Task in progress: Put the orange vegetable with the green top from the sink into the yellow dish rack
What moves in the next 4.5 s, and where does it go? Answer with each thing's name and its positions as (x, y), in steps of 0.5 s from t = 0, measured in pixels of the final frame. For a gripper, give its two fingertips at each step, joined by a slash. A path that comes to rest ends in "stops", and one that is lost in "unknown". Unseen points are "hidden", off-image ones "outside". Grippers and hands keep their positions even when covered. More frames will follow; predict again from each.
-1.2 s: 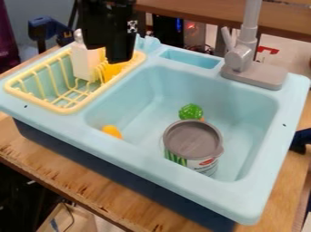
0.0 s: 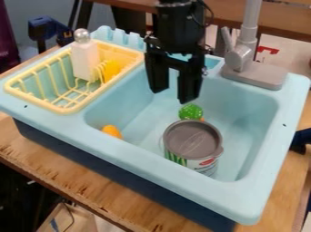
orange toy carrot with green top: (192, 120) (192, 120) (192, 120) (188, 122) (152, 108) (108, 90) (65, 72) (51, 72) (58, 82) (64, 93)
black robot gripper: (159, 91)/(189, 101) (170, 99)/(201, 111) (175, 108)/(207, 118) (176, 116)/(201, 124) (142, 103)/(164, 111) (100, 84)/(121, 91) (59, 65)/(78, 72) (46, 64)/(65, 71) (52, 74)/(72, 81) (59, 85)/(80, 91)

